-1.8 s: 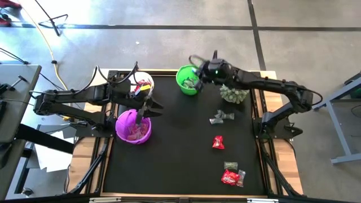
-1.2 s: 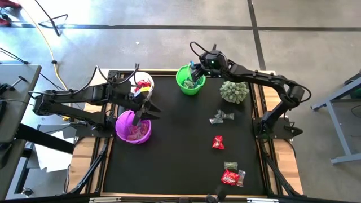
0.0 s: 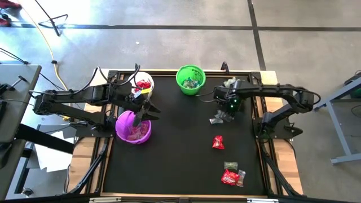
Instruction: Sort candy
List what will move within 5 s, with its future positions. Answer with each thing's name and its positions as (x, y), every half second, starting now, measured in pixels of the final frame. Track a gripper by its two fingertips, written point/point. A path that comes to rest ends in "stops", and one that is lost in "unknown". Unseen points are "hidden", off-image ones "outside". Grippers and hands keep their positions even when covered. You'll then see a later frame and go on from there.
gray wrapped candy: (228, 116) (228, 116) (226, 116) (217, 113) (197, 91) (182, 80) (179, 82) (178, 81) (178, 78) (178, 78) (162, 91)
left gripper: (161, 112)/(160, 118) (161, 111)/(160, 117) (162, 108)/(162, 114) (165, 103)/(164, 110) (168, 91)/(169, 98) (174, 83)/(175, 90) (179, 79)/(181, 87) (178, 76)/(180, 85) (178, 79)/(179, 82) (178, 79)/(179, 81) (162, 89)/(162, 90)
right gripper: (227, 111)/(227, 118) (227, 112)/(227, 120) (226, 115)/(226, 117) (218, 111)/(218, 113) (197, 89)/(197, 91) (183, 79)/(183, 81) (181, 82)/(181, 84) (179, 82)/(179, 84) (178, 81)/(178, 83) (179, 80)/(179, 84) (186, 83)/(184, 89)

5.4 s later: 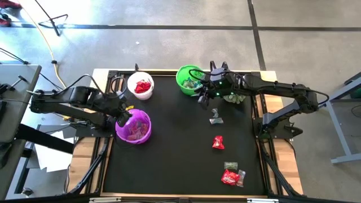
gray wrapped candy: (133, 116) (135, 122) (136, 126) stops
gray wrapped candy: (216, 121) (216, 121) (216, 121) (216, 121) (215, 120) (214, 120) (213, 122) (196, 108) (184, 97) (179, 91) (178, 88)
left gripper: (133, 114)/(132, 116) (134, 117)/(130, 122) (147, 116)/(145, 121) (157, 112)/(157, 118) (160, 107)/(161, 113) (161, 105)/(162, 112) (162, 106)/(162, 113) (163, 102)/(164, 109) (166, 94)/(166, 102) (171, 84)/(173, 93) (177, 84)/(179, 91)
right gripper: (194, 90)/(192, 95) (197, 101)/(195, 107) (207, 110)/(206, 116) (214, 116)/(213, 123) (216, 117)/(216, 124) (215, 119)/(215, 122) (214, 120)/(214, 122) (198, 107)/(197, 109) (186, 97)/(186, 98) (183, 91)/(182, 93) (180, 89)/(180, 90)

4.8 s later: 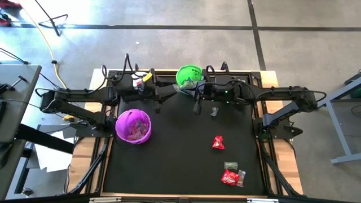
gray wrapped candy: (178, 89) (178, 88) (177, 87) (164, 92) (149, 109) (134, 125) (135, 129) stops
left gripper: (177, 83)/(178, 92) (178, 84)/(180, 90) (179, 86)/(179, 88) (166, 89)/(166, 90) (150, 103)/(148, 107) (134, 118)/(130, 123) (148, 112)/(147, 118) (156, 106)/(156, 112) stops
right gripper: (180, 89)/(180, 90) (179, 89)/(179, 90) (179, 87)/(179, 91) (186, 85)/(184, 92) (193, 94)/(191, 101) (200, 103)/(199, 110) (209, 108)/(209, 115) (214, 109)/(214, 116) (215, 109)/(215, 115) stops

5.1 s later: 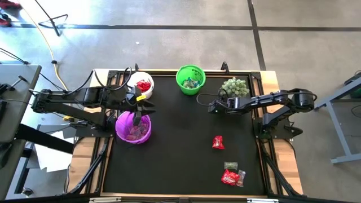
gray wrapped candy: hidden hidden hidden hidden hidden hidden (185, 85) (181, 89) (180, 90) stops
left gripper: (156, 105)/(156, 111) (156, 104)/(156, 111) (156, 104)/(156, 110) (156, 104)/(156, 110) (156, 104)/(156, 110) (157, 100)/(158, 106) (164, 91)/(165, 98) (173, 89)/(175, 95) (179, 88)/(180, 94) (180, 90)/(180, 93) (177, 91)/(177, 93)
right gripper: (215, 108)/(215, 113) (216, 107)/(216, 112) (215, 105)/(215, 108) (214, 105)/(214, 107) (210, 104)/(210, 107) (197, 96)/(197, 98) (183, 85)/(183, 87) (180, 90)/(180, 92) (179, 92)/(179, 94) stops

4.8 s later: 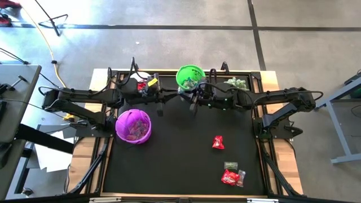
gray wrapped candy: (180, 91) (174, 93) (164, 99) (138, 121) (136, 129) stops
red wrapped candy: (218, 143) (218, 143) (218, 143) (218, 143) (218, 143) (218, 143) (218, 143) (218, 142) (218, 136) (208, 114) (193, 88)
left gripper: (180, 91)/(180, 93) (172, 92)/(172, 94) (161, 96)/(161, 98) (138, 115)/(135, 119) (145, 116)/(142, 122) (156, 109)/(156, 115) (156, 107)/(156, 114) (156, 101)/(157, 107) (156, 96)/(157, 102) (157, 83)/(159, 89) (156, 74)/(159, 80)
right gripper: (180, 92)/(179, 95) (182, 93)/(180, 98) (184, 95)/(181, 102) (188, 99)/(186, 107) (204, 119)/(203, 126) (215, 136)/(216, 142) (218, 139)/(219, 145) (218, 140)/(219, 143) (218, 135)/(218, 138) (208, 114)/(208, 117) (194, 88)/(193, 90)

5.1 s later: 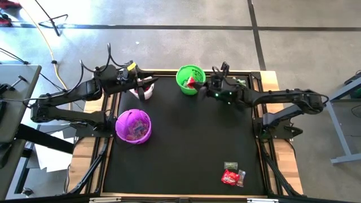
red wrapped candy: (190, 83) (173, 78) (172, 79) (173, 79) (173, 80) (171, 79) (152, 73) (139, 74) hidden hidden (141, 85)
left gripper: (156, 72)/(159, 78) (170, 73)/(171, 80) (172, 73)/(173, 80) (174, 73)/(175, 79) (175, 76)/(176, 79) (173, 77)/(173, 79) (152, 72)/(153, 74) (139, 72)/(140, 75) (149, 85)/(150, 90) (163, 102)/(162, 107) (165, 107)/(163, 112)
right gripper: (191, 83)/(190, 85) (175, 78)/(174, 80) (173, 80)/(172, 82) (173, 80)/(172, 82) (173, 79)/(172, 82) (175, 76)/(171, 83) (178, 78)/(173, 84) (184, 90)/(181, 96) (197, 117)/(196, 123) (213, 147)/(215, 154) (228, 161)/(231, 167)

